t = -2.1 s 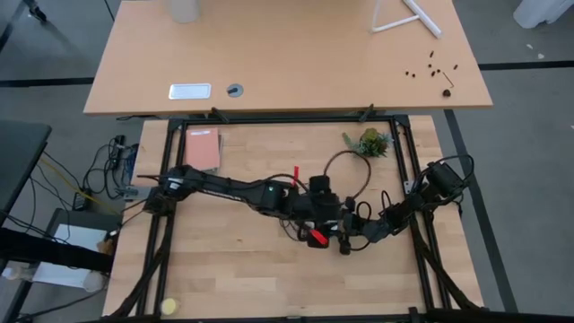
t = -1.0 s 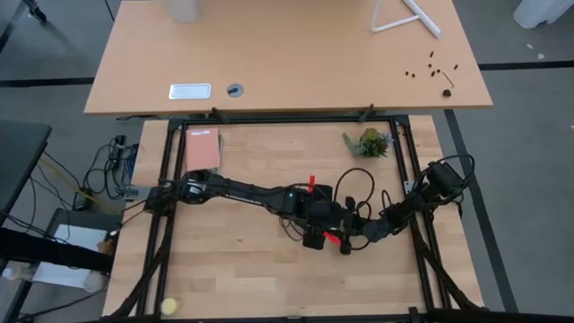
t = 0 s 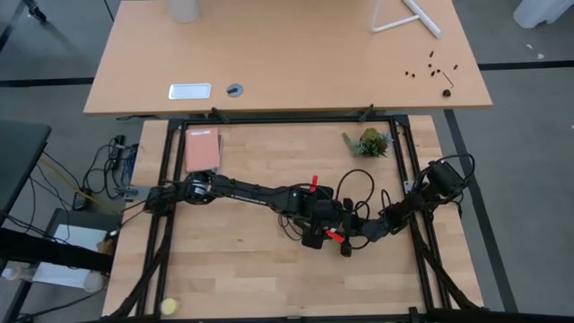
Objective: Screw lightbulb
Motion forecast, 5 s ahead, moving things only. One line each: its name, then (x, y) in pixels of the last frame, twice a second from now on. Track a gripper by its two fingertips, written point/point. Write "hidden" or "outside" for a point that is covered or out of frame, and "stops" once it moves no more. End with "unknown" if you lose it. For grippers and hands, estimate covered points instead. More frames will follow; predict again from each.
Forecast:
white light bulb: hidden hidden hidden hidden hidden hidden (316, 217) (316, 217) (316, 217) (315, 215) (310, 206)
robot's left gripper: (330, 215)/(326, 231) (320, 211)/(317, 228) (315, 210)/(313, 226) (315, 213)/(315, 229) (318, 210)/(317, 230) (305, 208)/(304, 229) (295, 211)/(293, 231) (288, 225)/(285, 242) (282, 237)/(280, 252) (275, 215)/(278, 229) (273, 213)/(275, 228)
robot's right gripper: (322, 230)/(323, 220) (312, 226)/(313, 215) (311, 224)/(311, 214) (311, 227)/(311, 216) (312, 231)/(312, 214) (311, 230)/(311, 212) (313, 229)/(314, 211) (322, 226)/(321, 208) (323, 225)/(323, 207) (316, 227)/(316, 210) (306, 216)/(307, 201)

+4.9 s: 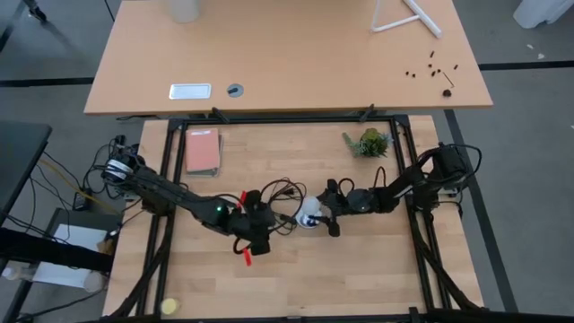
white light bulb: (311, 206) (302, 204) (301, 204) (297, 203) stops
round silver lamp base with cord: (308, 216) (300, 214) (299, 214) (295, 214) stops
robot's left gripper: (273, 214)/(275, 228) (274, 212)/(276, 227) (278, 212)/(282, 226) (278, 210)/(282, 224) (277, 206)/(282, 220) (280, 201)/(284, 215) (281, 196)/(286, 211) (281, 193)/(286, 207) (281, 200)/(284, 214) (281, 197)/(283, 212) (282, 189)/(284, 206)
robot's right gripper: (308, 217)/(308, 201) (293, 217)/(293, 202) (295, 217)/(295, 202) (281, 213)/(281, 198) (285, 214)/(284, 200) (285, 215)/(285, 201) (284, 214)/(284, 201) (281, 215)/(281, 202) stops

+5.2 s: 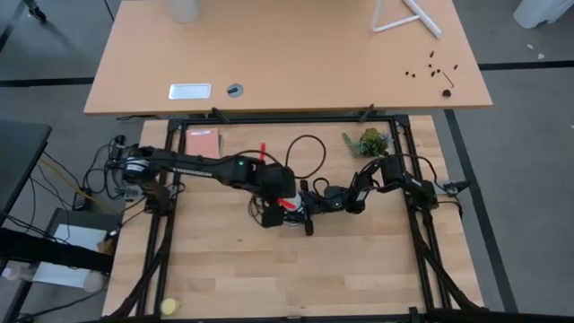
robot's left gripper: (286, 192)/(286, 209) (289, 190)/(288, 212) (296, 194)/(293, 216) (299, 195)/(297, 215) (295, 197)/(291, 214) (294, 198)/(291, 213) (291, 199)/(294, 213) (290, 200)/(299, 210) (293, 198)/(297, 219) (297, 196)/(285, 216) (299, 196)/(290, 209)

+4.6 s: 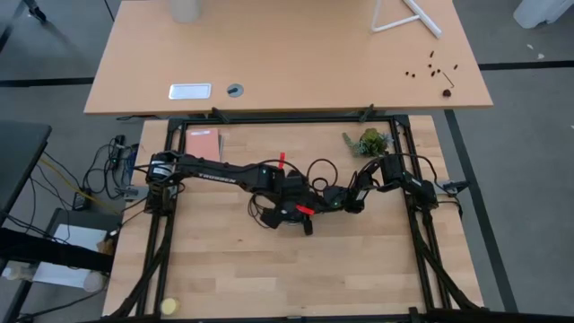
robot's left gripper: (299, 196)/(286, 215) (298, 195)/(290, 208) (294, 196)/(294, 212) (292, 202)/(300, 215) (296, 196)/(292, 219) (299, 195)/(285, 213) (298, 197)/(290, 210) (292, 198)/(294, 212) (290, 205)/(300, 218) (299, 191)/(294, 213) (299, 197)/(288, 213)

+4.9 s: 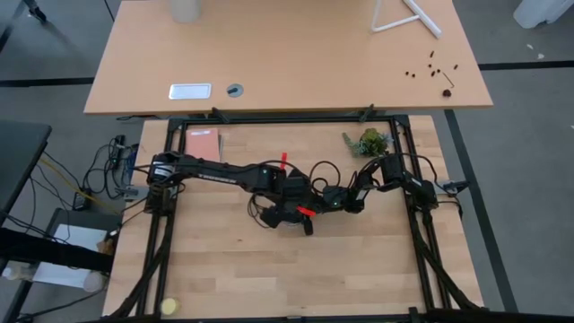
robot's left gripper: (300, 196)/(288, 213) (295, 197)/(291, 211) (289, 200)/(298, 212) (295, 195)/(296, 216) (298, 196)/(285, 214) (298, 195)/(292, 209) (290, 197)/(298, 211) (291, 202)/(298, 219) (296, 192)/(288, 213) (302, 195)/(288, 207) (300, 196)/(289, 207)

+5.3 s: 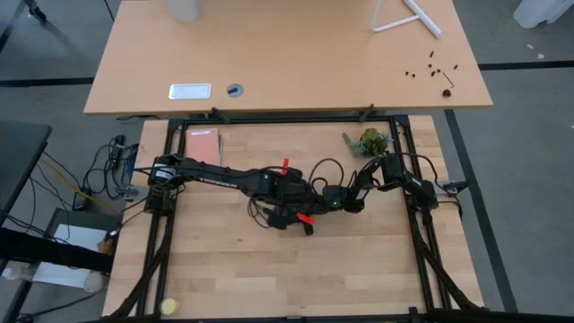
robot's left gripper: (297, 193)/(291, 208) (290, 200)/(298, 213) (293, 196)/(297, 217) (301, 187)/(290, 208) (300, 191)/(283, 206) (299, 194)/(287, 205) (295, 196)/(292, 211) (290, 204)/(298, 217) (290, 196)/(294, 217) (296, 188)/(286, 207) (298, 185)/(286, 202)

